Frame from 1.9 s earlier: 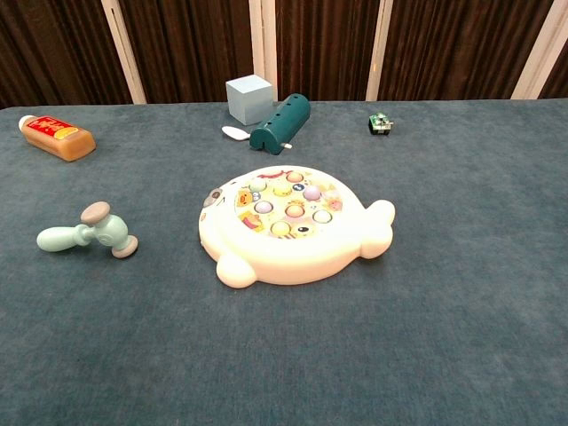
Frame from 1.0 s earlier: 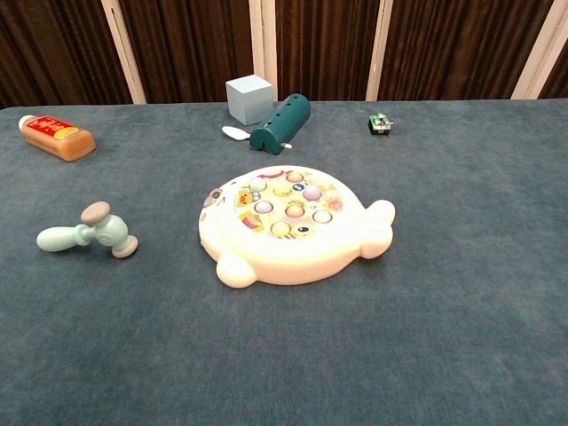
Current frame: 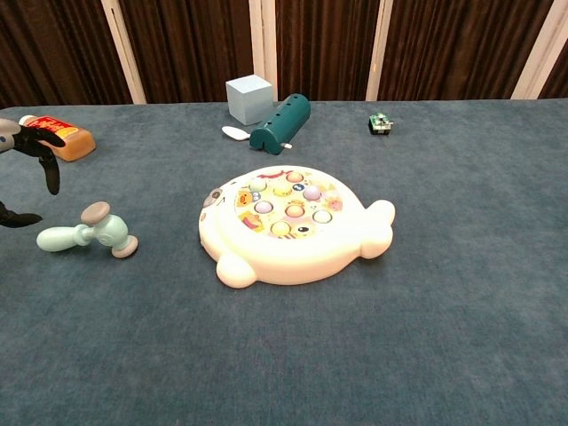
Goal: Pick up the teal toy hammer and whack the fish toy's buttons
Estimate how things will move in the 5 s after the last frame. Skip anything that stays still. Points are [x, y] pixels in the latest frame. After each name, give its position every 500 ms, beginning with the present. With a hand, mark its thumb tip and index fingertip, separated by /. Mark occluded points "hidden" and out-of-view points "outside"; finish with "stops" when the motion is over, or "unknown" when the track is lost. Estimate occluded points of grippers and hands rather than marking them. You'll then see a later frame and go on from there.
teal toy hammer: [91, 233] [91, 233] [91, 233] [92, 232] [93, 231] [97, 220] [113, 213] [138, 185] [173, 157] [206, 147] [214, 139]
five-fingered robot hand: [41, 218]/[64, 145] [73, 231]/[94, 165] [88, 237]/[107, 176] [94, 237]/[111, 181] [95, 237]/[109, 195] [98, 226]/[106, 197] [114, 219]/[121, 190] [140, 192]/[146, 162] [179, 161]/[181, 133] [214, 151]/[217, 123] [225, 141]/[226, 115]

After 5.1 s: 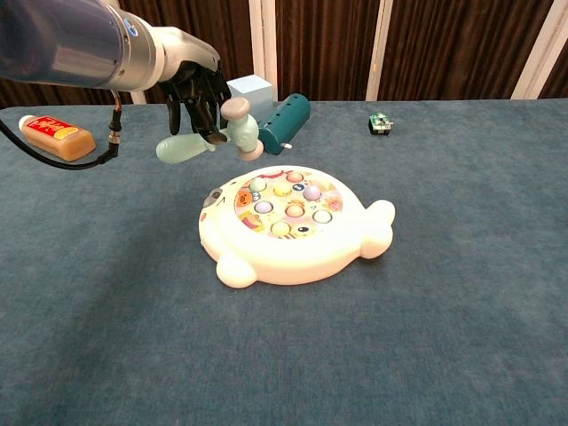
teal toy hammer: [215, 138] [217, 142] [223, 155] [227, 170] [234, 161] [246, 150] [250, 161] [267, 164] [283, 171] [280, 180] [278, 181]
five-fingered robot hand: [225, 139]/[227, 113] [228, 145]/[229, 118] [234, 157]/[236, 131] [237, 172]/[239, 145] [244, 163]/[246, 133] [257, 151]/[259, 121] [263, 162]/[265, 132] [279, 167]/[281, 136] [296, 175]/[298, 144] [291, 183]/[295, 151] [288, 186]/[293, 153]

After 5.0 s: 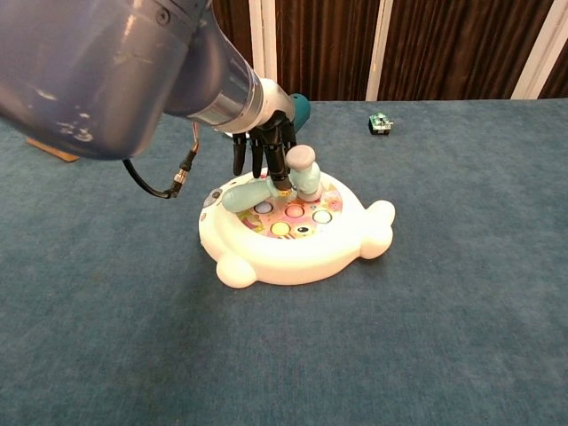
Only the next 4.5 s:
teal toy hammer: [277, 183] [290, 162] [236, 149] [137, 166] [89, 209] [87, 246] [78, 256] [72, 263] [68, 280] [67, 284]
five-fingered robot hand: [288, 187]/[292, 154] [302, 166]/[305, 134] [245, 155]/[250, 122] [144, 172]/[153, 141] [95, 218]/[110, 185] [93, 254]/[112, 222] [82, 264]/[105, 233] [64, 257]/[95, 213] [42, 230]/[84, 144] outside

